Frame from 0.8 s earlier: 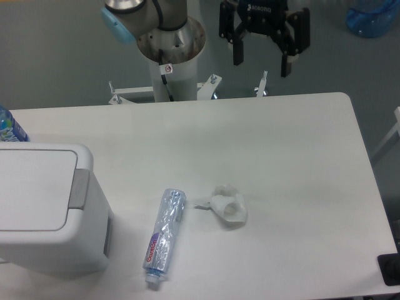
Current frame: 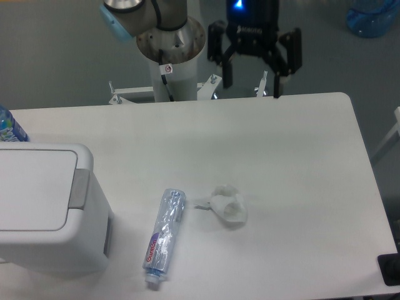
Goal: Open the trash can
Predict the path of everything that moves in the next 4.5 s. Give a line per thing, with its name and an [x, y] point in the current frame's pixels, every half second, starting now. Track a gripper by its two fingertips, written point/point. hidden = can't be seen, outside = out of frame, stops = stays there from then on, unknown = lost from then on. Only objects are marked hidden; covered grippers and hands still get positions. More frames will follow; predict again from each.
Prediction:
gripper: [275, 96]/[229, 87] [237, 126]/[186, 121] [186, 150]/[135, 143] [150, 183]/[101, 173] [145, 195]/[95, 184] [137, 200]/[88, 188] [137, 201]/[89, 189] [137, 201]/[89, 189] [137, 203]/[90, 191] [149, 197]/[98, 187]

